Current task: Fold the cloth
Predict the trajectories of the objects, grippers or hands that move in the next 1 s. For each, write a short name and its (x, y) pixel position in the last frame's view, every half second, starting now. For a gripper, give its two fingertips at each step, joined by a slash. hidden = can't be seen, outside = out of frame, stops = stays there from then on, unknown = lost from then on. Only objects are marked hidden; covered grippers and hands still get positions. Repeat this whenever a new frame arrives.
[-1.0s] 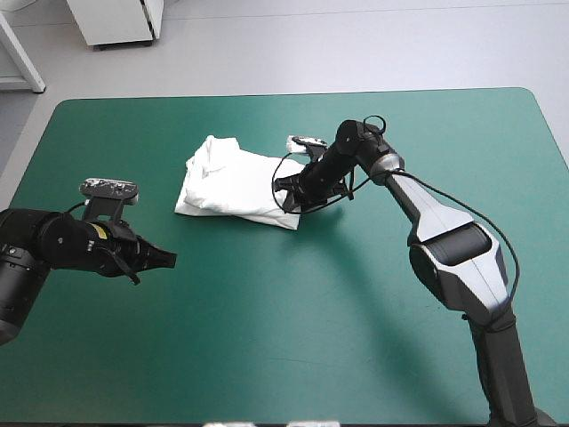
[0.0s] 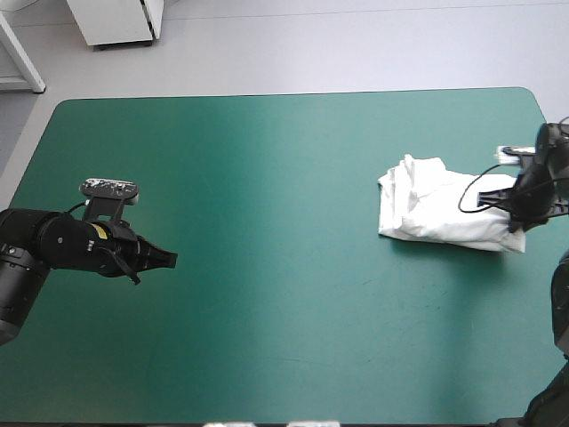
white folded cloth: (446, 207) (489, 209) (490, 214)
right gripper: (511, 231)/(516, 232) (553, 239)/(560, 240) (544, 233)/(567, 237)

